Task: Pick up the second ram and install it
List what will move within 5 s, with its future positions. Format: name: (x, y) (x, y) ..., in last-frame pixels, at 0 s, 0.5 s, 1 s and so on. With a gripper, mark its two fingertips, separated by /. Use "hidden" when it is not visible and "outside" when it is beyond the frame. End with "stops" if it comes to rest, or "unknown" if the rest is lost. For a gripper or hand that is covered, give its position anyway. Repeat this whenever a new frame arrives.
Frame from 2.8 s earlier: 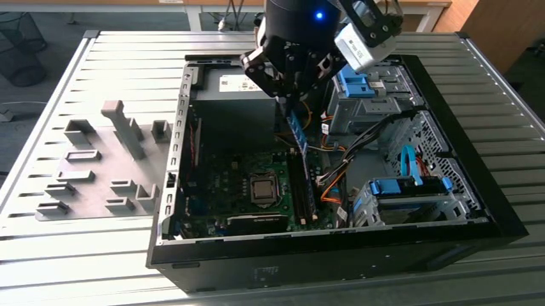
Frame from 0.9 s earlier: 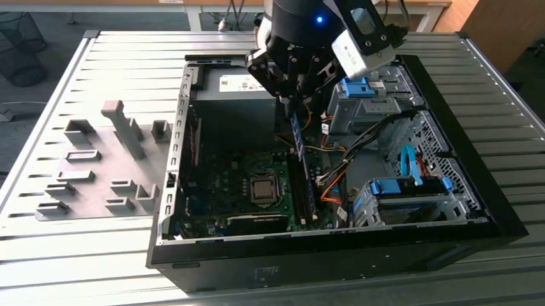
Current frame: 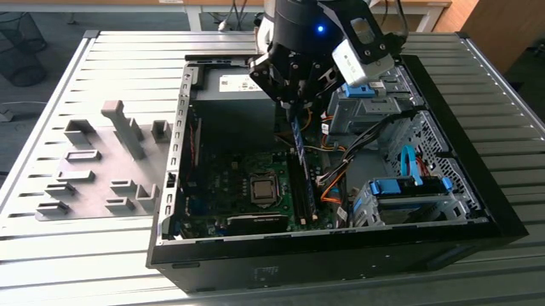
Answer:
blue RAM stick: (295, 122) (296, 126) (296, 130) (296, 134) (295, 137) (295, 140) (295, 142) stops
gripper: (294, 123)/(291, 123) (296, 125)/(293, 125) (296, 128)/(294, 129) (296, 132)/(293, 132) (295, 136)/(293, 136) (295, 139)/(292, 139) (295, 141)/(292, 141) stops

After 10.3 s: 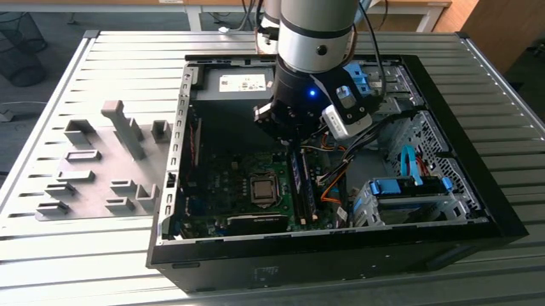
blue RAM stick: (295, 157) (295, 157) (295, 158) (295, 159) (296, 163) (296, 165) (296, 166) (297, 169) (297, 170) (297, 172) (298, 176)
gripper: (293, 155)/(291, 155) (293, 155)/(291, 155) (293, 155)/(291, 155) (293, 158)/(291, 158) (295, 160)/(292, 161) (296, 162)/(293, 162) (296, 164)/(293, 164) (297, 167)/(295, 167) (297, 168)/(295, 168) (298, 170)/(295, 170) (299, 174)/(297, 174)

